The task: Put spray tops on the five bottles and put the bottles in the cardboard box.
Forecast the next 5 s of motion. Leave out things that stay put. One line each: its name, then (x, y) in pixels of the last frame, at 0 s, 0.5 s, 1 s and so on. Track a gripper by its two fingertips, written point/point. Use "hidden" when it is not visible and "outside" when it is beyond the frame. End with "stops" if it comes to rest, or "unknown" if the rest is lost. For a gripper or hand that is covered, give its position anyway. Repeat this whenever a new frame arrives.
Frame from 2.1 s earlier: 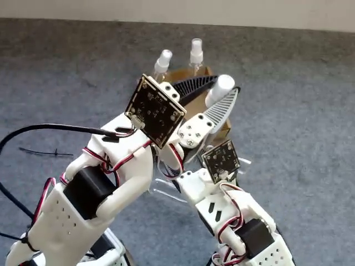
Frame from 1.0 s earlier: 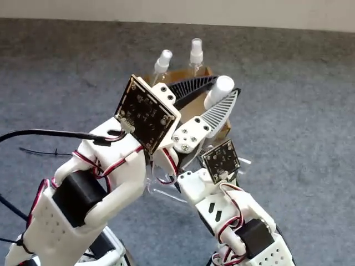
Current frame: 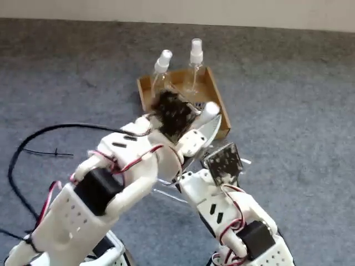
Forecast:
white spray top: (203, 120) (187, 133) (189, 147) (192, 131) (189, 90) (193, 77) (199, 80) (204, 85) (206, 84) stops
clear plastic bottle: (189, 160) (189, 160) (187, 160) (187, 143) (185, 107) (193, 97) (198, 98) (202, 102) (204, 102) stops
left gripper: (207, 104)/(221, 115) (189, 116)/(206, 126) (175, 110)/(200, 127) (127, 115)/(148, 124) (89, 135)/(103, 134) stops
right gripper: (166, 162)/(196, 149) (166, 161)/(196, 147) (169, 157)/(199, 145) (173, 135)/(203, 126) (171, 96)/(198, 88) (179, 79)/(204, 74) (185, 82)/(208, 78) (189, 89)/(211, 84) (191, 87)/(214, 84) (192, 87)/(214, 84) (193, 87)/(217, 84)

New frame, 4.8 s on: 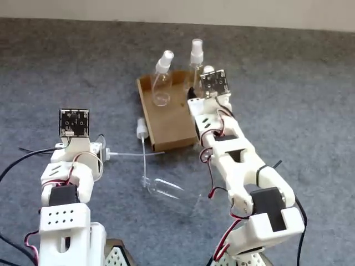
clear plastic bottle: (223, 158) (223, 158) (223, 158) (223, 158) (223, 158) hidden (232, 160) (275, 167) (300, 163) stops
left gripper: (89, 135)/(102, 135) (89, 135)/(102, 135) (89, 135)/(102, 135) (89, 135)/(102, 135) (89, 135)/(102, 135) (89, 135)/(102, 135) (89, 136)/(102, 135) (89, 137)/(102, 137) (88, 137)/(101, 137) (78, 145)/(93, 145) (82, 151)/(104, 147)
right gripper: (192, 87)/(214, 84) (194, 88)/(220, 85) (194, 79)/(221, 75) (199, 54)/(229, 49) (201, 139)/(223, 126) (206, 174)/(224, 156) (222, 174)/(238, 158) (263, 175)/(285, 167) (288, 166)/(311, 166) stops

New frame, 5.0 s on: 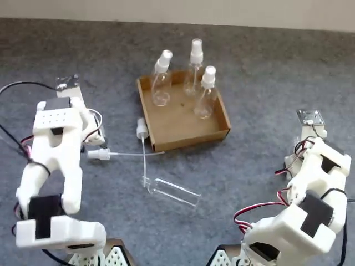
white spray top: (116, 154) (115, 160) (105, 154) (102, 146) hidden (101, 160) (100, 162) (99, 160) (100, 157) (101, 166) (101, 167)
clear plastic bottle: (300, 163) (300, 163) (300, 163) (300, 163) (300, 163) (300, 163) (300, 163) (300, 163) hidden (290, 154) (291, 154)
left gripper: (82, 151)/(104, 147) (88, 160)/(104, 151) (88, 141)/(99, 136) (95, 133)/(107, 135) (104, 142)/(117, 147) (106, 148)/(122, 154) (103, 149)/(119, 158) (101, 147)/(112, 152) (100, 140)/(112, 143) (102, 147)/(113, 150) (102, 148)/(114, 151)
right gripper: (287, 167)/(310, 166) (287, 167)/(310, 166) (287, 167)/(310, 166) (287, 167)/(310, 166) (287, 167)/(310, 166) (287, 167)/(310, 166) (287, 167)/(310, 166) (284, 168)/(307, 168) (274, 172)/(297, 171) (278, 157)/(300, 156) (279, 155)/(301, 154)

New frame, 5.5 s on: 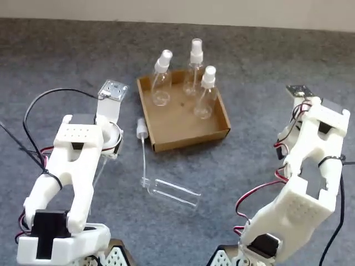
white spray top: (101, 167) (101, 153) (96, 130) (84, 96) (122, 78) (166, 70) (186, 75) (190, 88) (186, 109) (181, 121) (181, 124)
clear plastic bottle: (292, 153) (290, 145) (262, 143) (197, 150) (185, 150) stops
left gripper: (102, 148)/(114, 151) (101, 132)/(113, 136) (92, 110)/(107, 112) (71, 77)/(96, 75) (111, 55)/(138, 59) (160, 45)/(186, 53) (182, 53)/(205, 61) (186, 71)/(207, 79) (180, 96)/(201, 102) (174, 103)/(197, 111) (170, 102)/(192, 109)
right gripper: (280, 156)/(302, 155) (278, 134)/(302, 134) (250, 127)/(276, 124) (184, 143)/(210, 133) (170, 146)/(195, 133) (170, 144)/(195, 131) (170, 144)/(195, 130) (170, 144)/(195, 130) (170, 146)/(194, 131) stops

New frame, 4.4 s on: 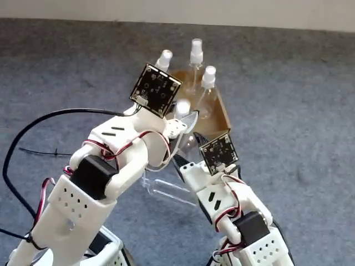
white spray top: (181, 121) (181, 123) (182, 126) (180, 123) (170, 100) (160, 76) (161, 79) (162, 84) (162, 87) (162, 87) (165, 86)
clear plastic bottle: (186, 150) (186, 150) (186, 150) (184, 146) (173, 123) (163, 100) (163, 102) (165, 105) (166, 107) stops
left gripper: (174, 103)/(198, 111) (171, 102)/(193, 109) (168, 101)/(189, 108) (157, 102)/(176, 108) (116, 113)/(135, 116) (75, 124)/(93, 123) stops
right gripper: (169, 147)/(194, 132) (169, 147)/(194, 133) (169, 146)/(194, 133) (167, 141)/(192, 128) (157, 115)/(182, 102) (146, 90)/(173, 76) (147, 92)/(172, 81) (149, 96)/(172, 86) (150, 98)/(172, 87) (150, 97)/(172, 87) (154, 97)/(176, 86)

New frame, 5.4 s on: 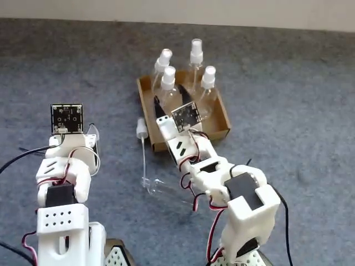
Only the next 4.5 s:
clear plastic bottle: (172, 193) (172, 193) (172, 193) (172, 193) (174, 193) (185, 194) (197, 190) (227, 178) (257, 167) (262, 172)
left gripper: (74, 125)/(92, 123) (74, 125)/(92, 123) (74, 125)/(92, 123) (75, 126)/(93, 124) (75, 126)/(93, 125) (75, 126)/(93, 125) (75, 127)/(93, 126) (79, 129)/(97, 128) (83, 131)/(102, 130) (89, 145)/(108, 145)
right gripper: (155, 96)/(179, 85) (156, 98)/(183, 86) (160, 95)/(187, 84) (160, 155)/(181, 137) (164, 206)/(179, 182) (175, 204)/(192, 184) (186, 198)/(205, 183) (215, 186)/(236, 175) (244, 173)/(267, 167) (250, 177)/(273, 172)

